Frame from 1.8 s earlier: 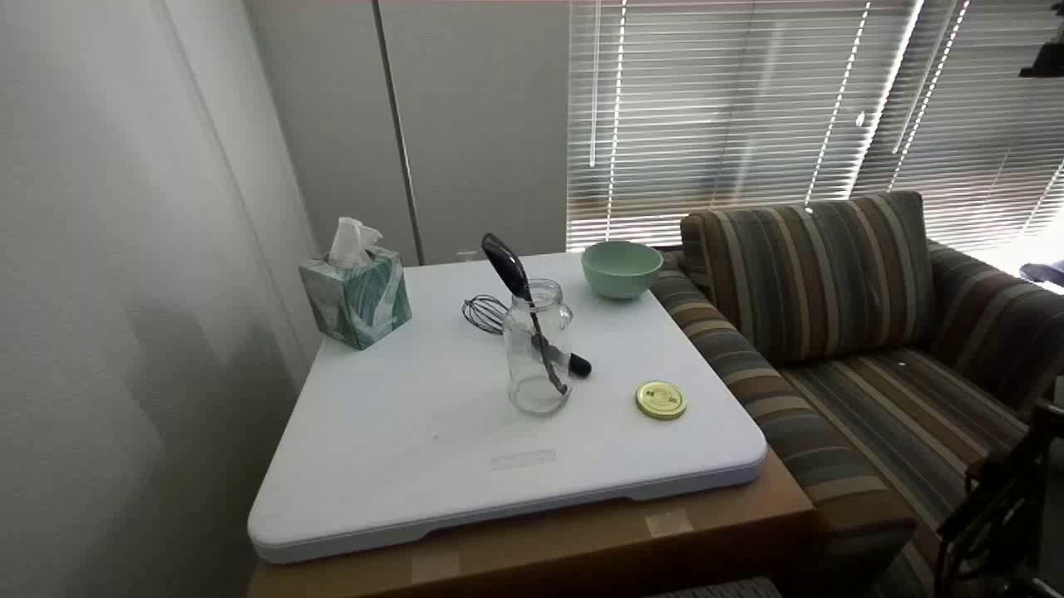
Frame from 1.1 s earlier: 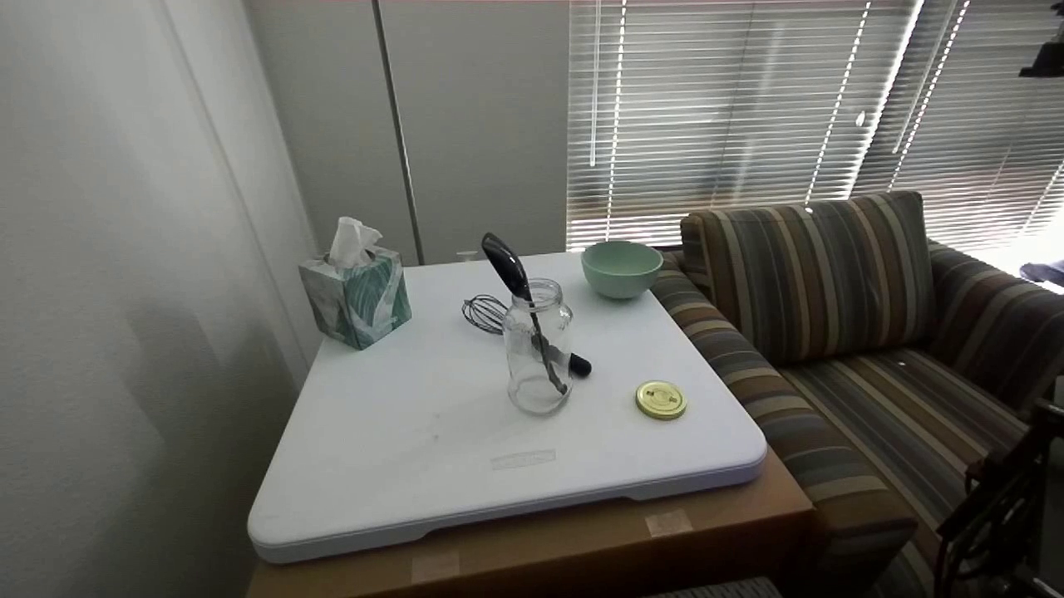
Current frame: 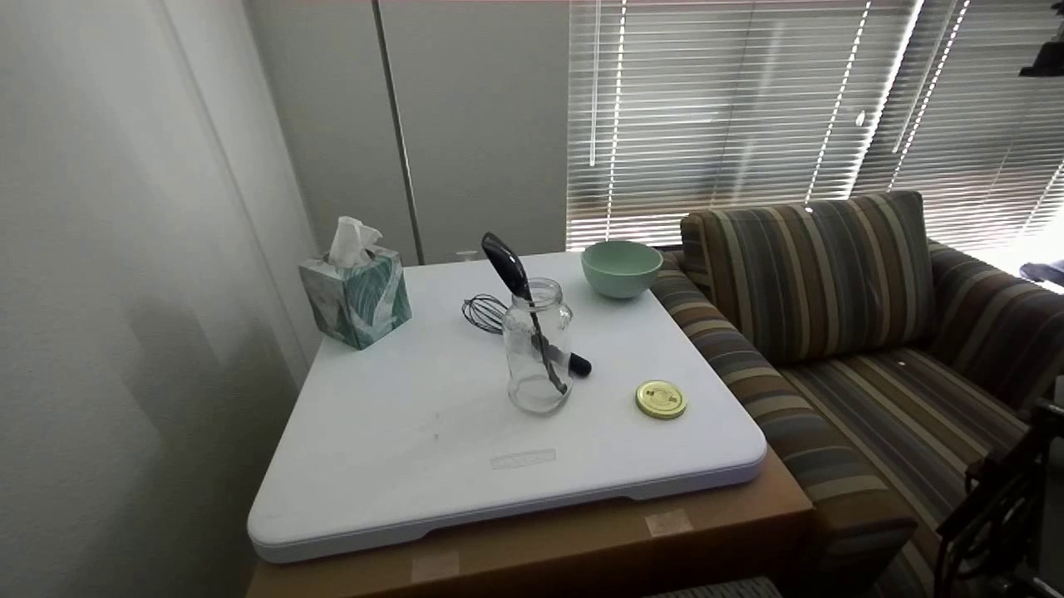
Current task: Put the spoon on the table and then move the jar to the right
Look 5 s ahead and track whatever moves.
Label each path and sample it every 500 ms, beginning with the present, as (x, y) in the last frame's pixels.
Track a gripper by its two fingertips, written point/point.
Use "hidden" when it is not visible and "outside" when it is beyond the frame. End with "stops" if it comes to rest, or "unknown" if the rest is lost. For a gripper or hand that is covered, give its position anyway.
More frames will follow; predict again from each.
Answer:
gripper: outside outside outside outside outside outside outside outside outside (869, 127)/(811, 124) (811, 109)/(744, 97)

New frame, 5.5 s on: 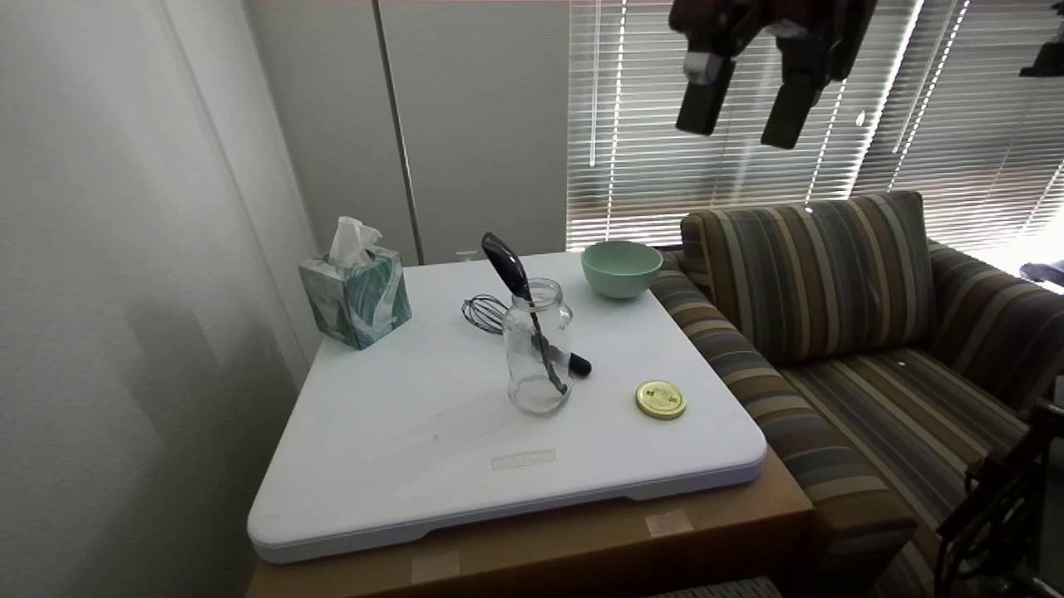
clear glass jar: (539, 347) (539, 347) (539, 347) (539, 347) (539, 347) (539, 347) (538, 348) (531, 352) (524, 357) stops
gripper: (775, 143)/(699, 132) (659, 195)/(594, 207) (570, 204)/(516, 231) (571, 215)/(518, 244) (559, 256)/(520, 289) (514, 244)/(484, 275) (510, 238)/(485, 269) (508, 258)/(489, 278) (501, 256)/(486, 271) (495, 236)/(482, 247) (485, 167)/(484, 168)

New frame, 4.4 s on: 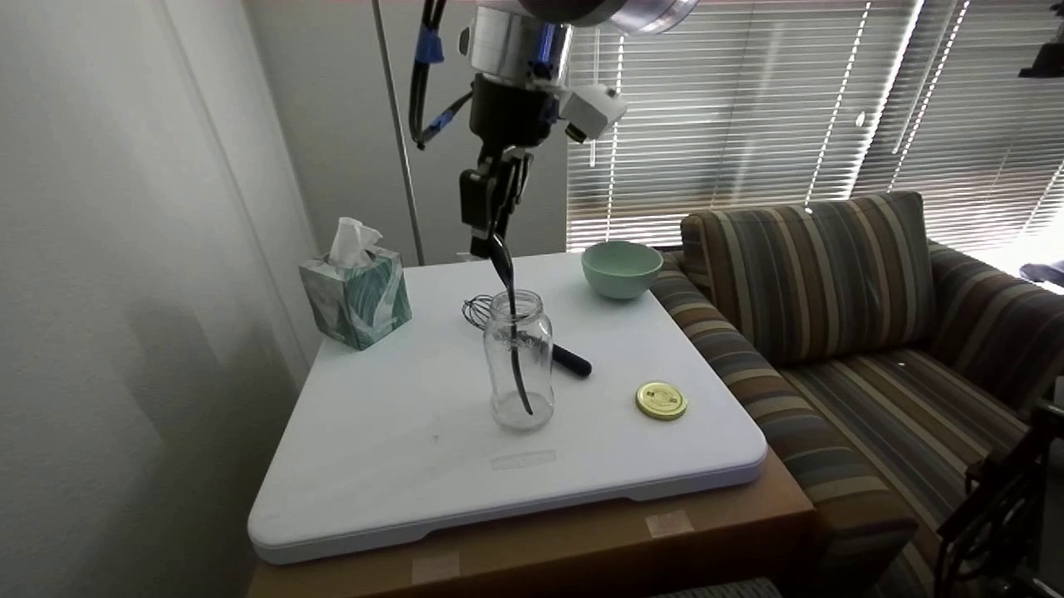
black spoon: (510, 319) (518, 320) (520, 321) (520, 321) (520, 321) (518, 320) (502, 314) (492, 276) (504, 225) (515, 160) (544, 121)
clear glass jar: (519, 360) (519, 362) (519, 362) (519, 362) (519, 362) (517, 363) (506, 371) (476, 377) (486, 355) (487, 338) (485, 332)
gripper: (497, 242)/(484, 254) (485, 186)/(485, 186) (505, 135)/(496, 147) (576, 194)/(544, 224) (564, 229)/(521, 260) (547, 259)/(519, 280) (516, 245)/(510, 250) (510, 208)/(506, 211) (527, 165)/(523, 168) (526, 105)/(522, 109) (558, 14)/(554, 18)

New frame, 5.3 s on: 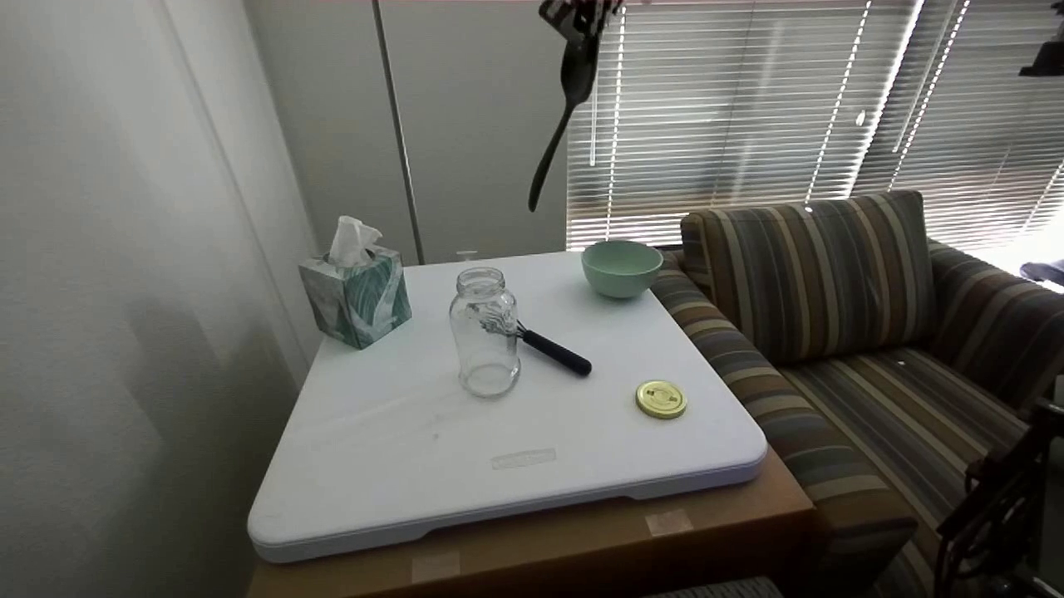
black spoon: (567, 115) (618, 194) (624, 251) (606, 279) (592, 286) (577, 292) (568, 301) (565, 307) (563, 314) (561, 326) (560, 332)
gripper: (589, 53)/(585, 57) (655, 147)/(650, 148) (668, 224)/(662, 224) (649, 262)/(644, 260) (615, 265)/(611, 262) (608, 262)/(604, 259) (613, 297)/(609, 294) (602, 312)/(598, 309) (603, 314)/(600, 311) (633, 345)/(614, 331) (647, 331)/(604, 300)

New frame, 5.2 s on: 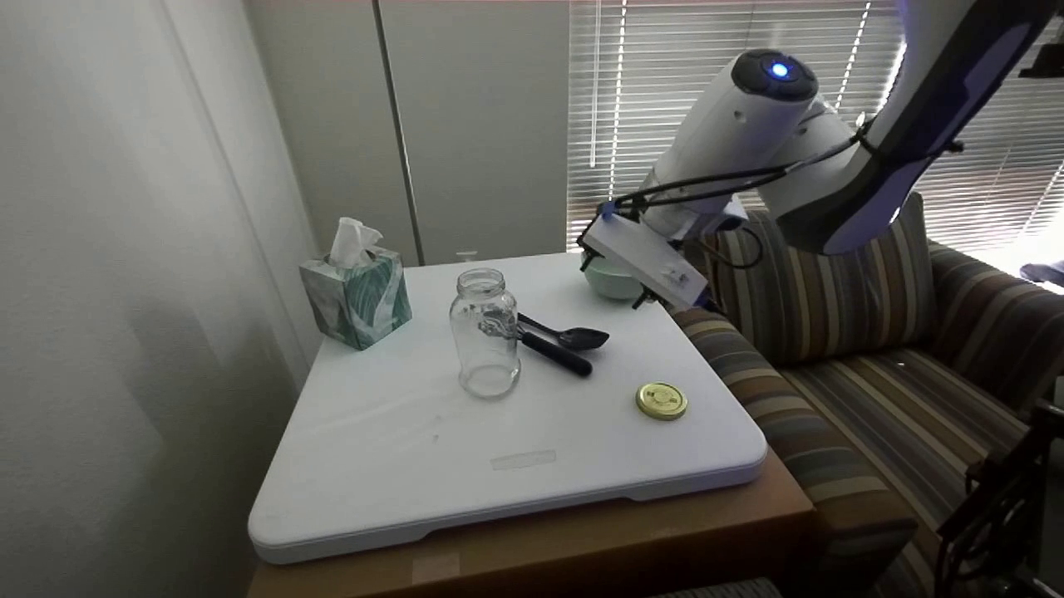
gripper: (636, 302)/(588, 269) (620, 253)/(562, 223) (637, 282)/(577, 272) (633, 288)/(572, 280) (624, 348)/(577, 368) (630, 355)/(593, 388) (625, 344)/(599, 387) (595, 323)/(589, 379) (578, 285)/(578, 341) (575, 284)/(574, 340) (583, 293)/(583, 349)

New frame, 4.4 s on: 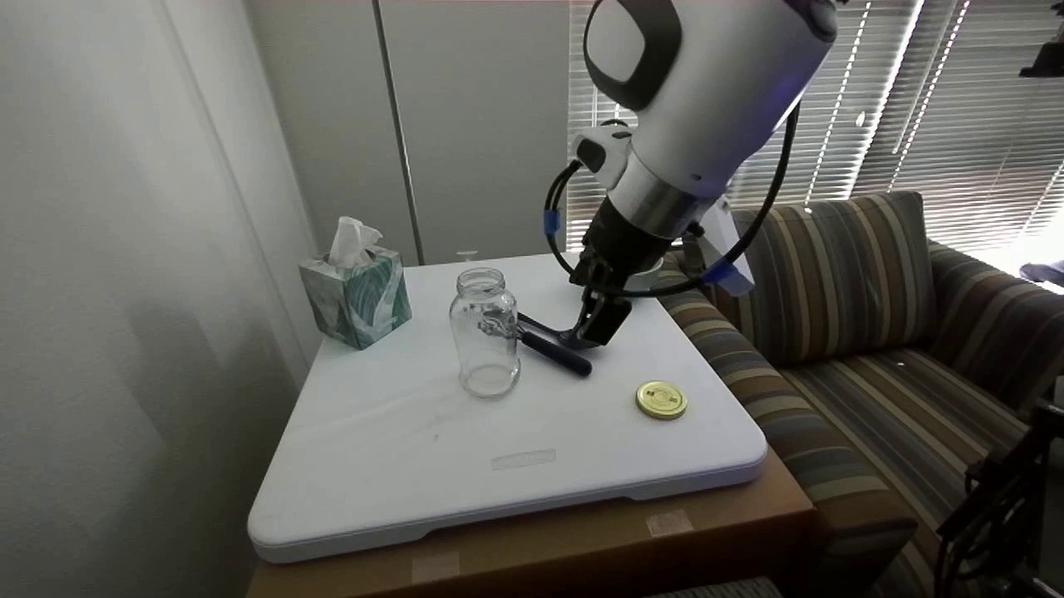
gripper: (575, 284)/(574, 340) (575, 287)/(574, 343) (633, 334)/(644, 391) (615, 284)/(613, 335) (604, 265)/(594, 313) (585, 255)/(556, 295) (571, 227)/(530, 254) (570, 228)/(525, 252) (565, 230)/(517, 249) (601, 332)/(554, 358) (617, 316)/(568, 342)

